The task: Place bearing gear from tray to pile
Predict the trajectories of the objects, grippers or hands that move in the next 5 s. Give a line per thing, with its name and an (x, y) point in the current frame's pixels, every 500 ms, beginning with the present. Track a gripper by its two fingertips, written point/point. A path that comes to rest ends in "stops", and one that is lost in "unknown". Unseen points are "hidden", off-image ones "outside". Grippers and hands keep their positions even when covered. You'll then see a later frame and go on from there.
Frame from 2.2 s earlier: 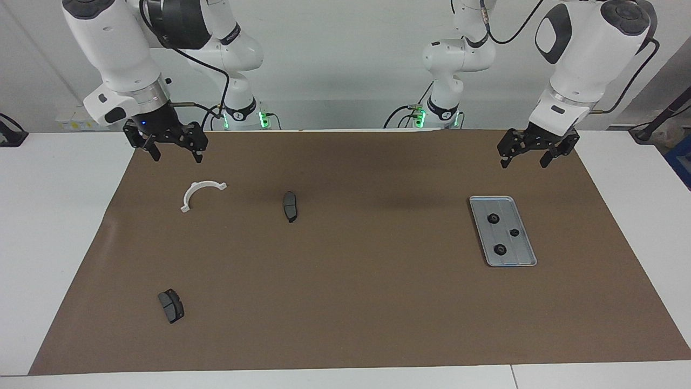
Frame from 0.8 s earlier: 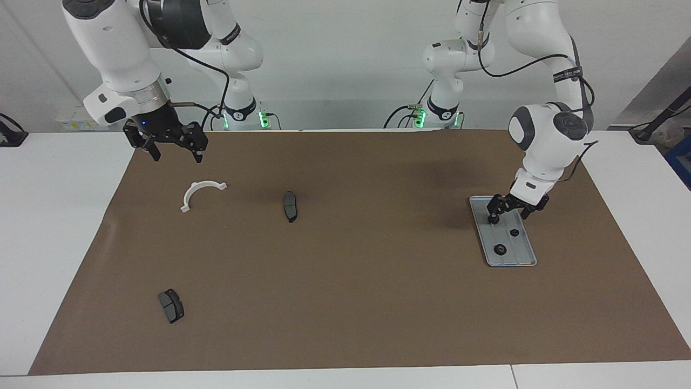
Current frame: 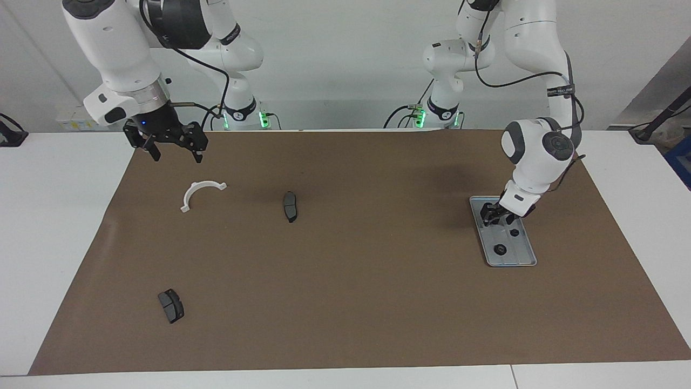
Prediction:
black bearing gear: (493, 218) (493, 218) (495, 219) (469, 220) (414, 218) (377, 218) (368, 220) stops
robot's left gripper: (488, 225)/(509, 223) (489, 224)/(502, 223) (493, 224)/(502, 223) (486, 227)/(496, 225) (411, 221)/(421, 218) (371, 223)/(381, 220) (371, 227)/(394, 221) (471, 246)/(497, 238) (498, 248)/(523, 243) (497, 253)/(518, 249) (497, 257)/(514, 254)
robot's right gripper: (158, 158)/(197, 160) (158, 158)/(197, 160) (158, 158)/(197, 160) (158, 158)/(197, 160) (158, 158)/(197, 160) (158, 158)/(197, 160) (158, 158)/(197, 160) (181, 159)/(220, 159) (266, 178)/(301, 180) (321, 202)/(352, 204) (342, 212)/(370, 215)

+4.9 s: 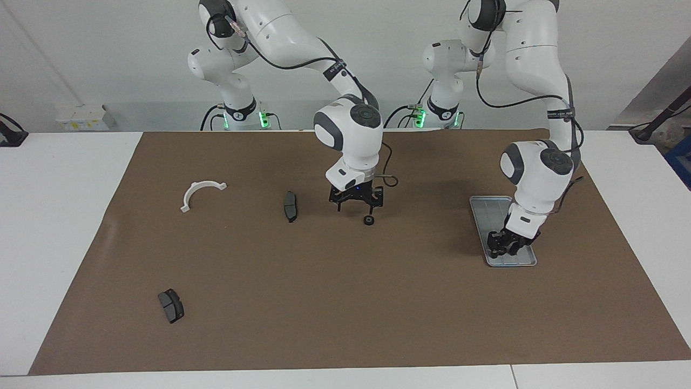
black bearing gear: (368, 220) (368, 220) (368, 220) (364, 220) (322, 220) (248, 222) (194, 230) (185, 238) stops
black bearing gear: (500, 250) (500, 250) (495, 250) (480, 249) (415, 242) (370, 227) stops
robot's left gripper: (497, 257)/(515, 254) (501, 257)/(510, 255) (507, 255)/(517, 254) (481, 257)/(490, 254) (414, 249)/(423, 245) (367, 232)/(377, 230) (379, 238)/(405, 230) (478, 253)/(505, 243) (509, 242)/(536, 236) (505, 240)/(526, 235) (512, 238)/(520, 236)
robot's right gripper: (341, 210)/(369, 213) (352, 220)/(379, 221) (358, 225)/(379, 225) (364, 227)/(375, 227) (315, 224)/(326, 224) (240, 227)/(252, 227) (188, 235)/(200, 234) (176, 243)/(188, 243) (192, 237)/(224, 236) (264, 223)/(295, 225) (324, 223)/(354, 227)

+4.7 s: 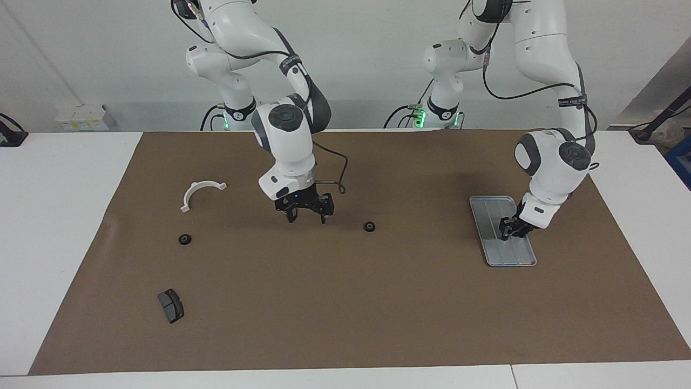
black bearing gear: (369, 227) (369, 227) (369, 227) (369, 227) (369, 227) (358, 226) (303, 216) (258, 209) (238, 209) stops
small black bearing gear: (514, 232) (514, 232) (516, 235) (509, 238) (482, 240) (429, 237) (385, 228) (368, 227) stops
robot's left gripper: (508, 239)/(524, 236) (513, 238)/(519, 236) (518, 242)/(526, 240) (513, 243)/(520, 242) (486, 246)/(493, 244) (431, 244)/(438, 242) (385, 234)/(392, 232) (357, 227)/(372, 224) (396, 245)/(421, 235) (490, 237)/(513, 227) (541, 197)/(574, 190)
robot's right gripper: (292, 219)/(323, 222) (336, 226)/(365, 231) (352, 227)/(378, 230) (359, 228)/(378, 229) (363, 230)/(375, 231) (355, 230)/(366, 231) (291, 218)/(303, 219) (252, 212)/(263, 211) (229, 210)/(240, 209) (246, 206)/(275, 202) (302, 203)/(332, 202)

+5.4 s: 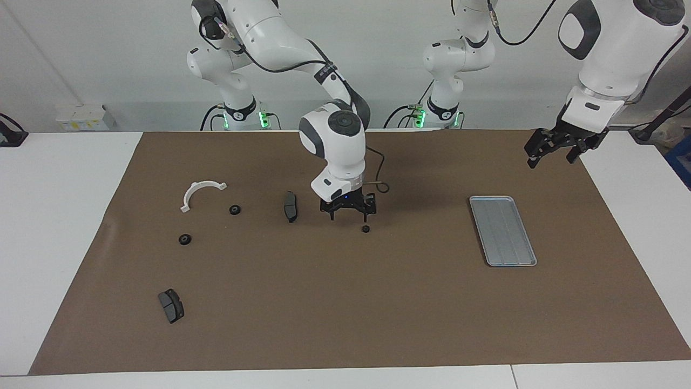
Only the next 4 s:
small black bearing gear: (366, 229) (366, 229) (366, 229) (346, 237) (294, 248) (229, 257) (216, 266) stops
robot's left gripper: (535, 164)/(572, 159) (517, 176)/(552, 173) stops
robot's right gripper: (334, 219)/(364, 220) (354, 230)/(379, 231) (362, 230)/(373, 230) (354, 236)/(362, 237) (285, 247)/(293, 248) (222, 260)/(231, 260) (201, 263)/(226, 263) (187, 229)/(223, 229) (170, 167)/(208, 167)

